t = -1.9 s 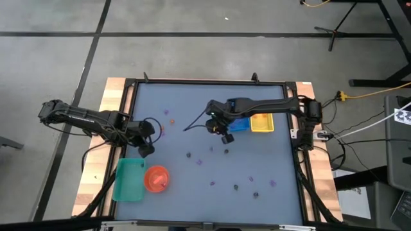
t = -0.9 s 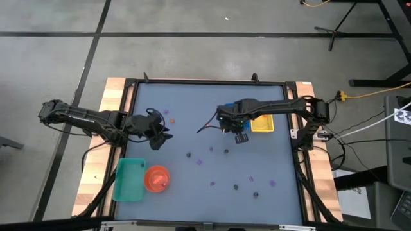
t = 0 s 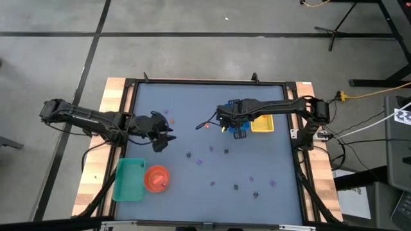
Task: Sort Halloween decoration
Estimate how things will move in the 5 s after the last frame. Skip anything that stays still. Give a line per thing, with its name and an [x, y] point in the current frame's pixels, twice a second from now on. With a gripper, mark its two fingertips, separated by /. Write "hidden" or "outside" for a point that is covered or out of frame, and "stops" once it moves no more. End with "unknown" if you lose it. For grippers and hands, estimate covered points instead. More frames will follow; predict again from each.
robot's left gripper: [175, 132]/[177, 138] [187, 141]/[187, 148] [188, 150]/[187, 157] [190, 150]/[189, 158] [190, 151]/[190, 158] [190, 152]/[189, 159] [190, 152]/[189, 159] [189, 152]/[189, 159] [189, 153]/[189, 158] stops

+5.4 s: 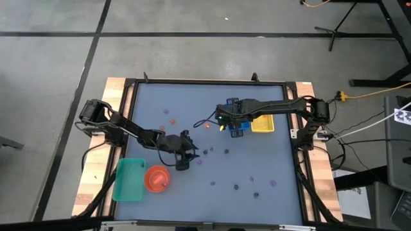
robot's left gripper: [200, 150]/[200, 156] [204, 143]/[204, 151] [207, 145]/[207, 153] [211, 151]/[211, 159] [207, 149]/[208, 156] [206, 150]/[207, 157] [206, 151]/[207, 156] [207, 152]/[207, 155] [207, 150]/[207, 153] [202, 154]/[202, 158] [175, 168]/[174, 171]

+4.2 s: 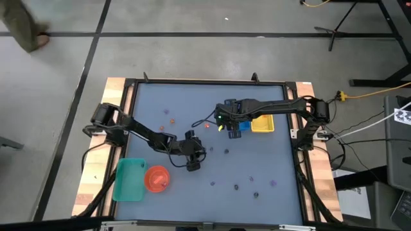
black spider ring: [203, 151] hidden hidden hidden hidden hidden hidden hidden hidden [128, 171] [128, 171]
robot's left gripper: [206, 149]/[206, 152] [195, 161]/[194, 164] [159, 171]/[159, 174] [132, 171]/[133, 174] [131, 170]/[133, 173] [127, 168]/[129, 171] [127, 167]/[130, 171] [130, 169]/[134, 175] [141, 175]/[144, 180] [166, 150]/[169, 157] [168, 146]/[170, 153]
robot's right gripper: [228, 124]/[227, 117] [228, 124]/[227, 117] [228, 124]/[227, 117] [228, 124]/[227, 117] [228, 125]/[227, 118] [227, 127]/[227, 120] [228, 127]/[227, 120] [227, 127]/[227, 120] [228, 126]/[227, 119] [223, 140]/[220, 134] [214, 151]/[210, 145]

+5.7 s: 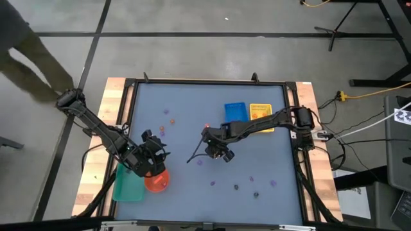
small purple ring: hidden hidden hidden hidden hidden hidden hidden hidden [161, 176] [157, 181] [153, 185]
robot's left gripper: [168, 146]/[170, 153] [168, 146]/[170, 153] [168, 146]/[170, 153] [168, 146]/[170, 153] [168, 146]/[170, 153] [166, 136]/[169, 142] [160, 124]/[164, 130] stops
robot's right gripper: [214, 153]/[209, 147] [214, 152]/[209, 147] [213, 152]/[209, 147] [213, 151]/[211, 149] [212, 150]/[211, 149] [194, 152]/[193, 151] [172, 169]/[171, 168] [164, 177]/[164, 176] [163, 176]/[162, 175] [163, 175]/[161, 169] [165, 170]/[163, 163]

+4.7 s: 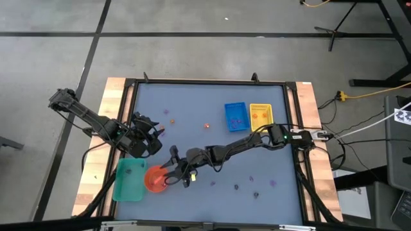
robot's right gripper: [163, 175]/[160, 168] [171, 162]/[169, 155] [206, 157]/[204, 150] [237, 163]/[236, 156] [257, 168]/[259, 160] [269, 171]/[273, 166] [269, 183]/[273, 178] [270, 186]/[274, 180] stops

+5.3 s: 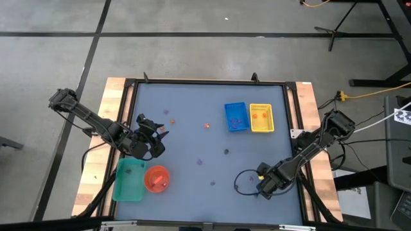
robot's right gripper: [271, 185]/[272, 183] [269, 187]/[270, 185] [256, 180]/[257, 179] [237, 154]/[238, 153] [231, 126]/[231, 125] [234, 115]/[235, 113] [233, 116]/[235, 112] [232, 117]/[236, 111] [232, 117]/[236, 111] [232, 126]/[235, 120] [229, 153]/[228, 146]

